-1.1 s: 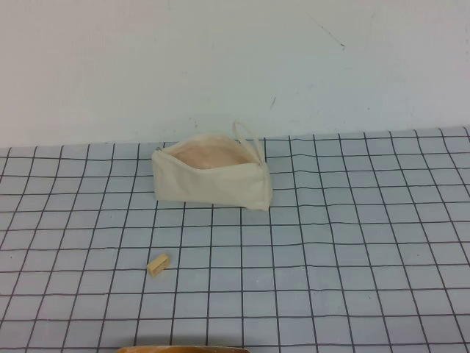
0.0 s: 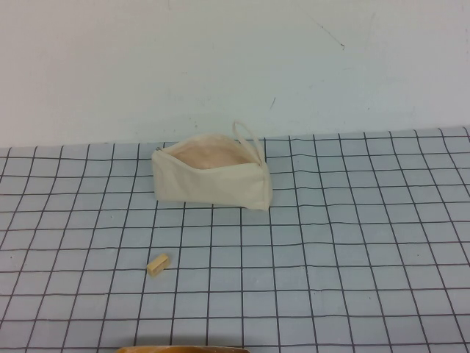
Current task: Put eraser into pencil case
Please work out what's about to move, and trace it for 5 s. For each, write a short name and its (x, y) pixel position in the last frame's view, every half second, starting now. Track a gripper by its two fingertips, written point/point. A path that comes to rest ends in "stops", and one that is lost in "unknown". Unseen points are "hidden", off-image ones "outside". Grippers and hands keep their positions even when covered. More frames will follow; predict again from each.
robot's left gripper: outside outside outside outside (41, 288)/(41, 288) (92, 227)/(92, 227) (143, 249)/(168, 269) (149, 252)/(167, 268) (162, 229)/(167, 232) (197, 107)/(202, 109) (176, 111)/(196, 118)

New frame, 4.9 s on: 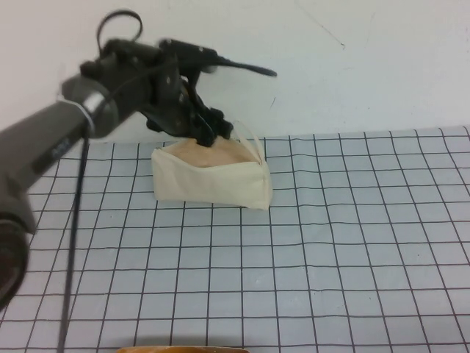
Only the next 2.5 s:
robot's left gripper: (181, 127)/(210, 136) (150, 98)/(150, 98) (48, 202)/(48, 202) (29, 272)/(30, 272) outside outside

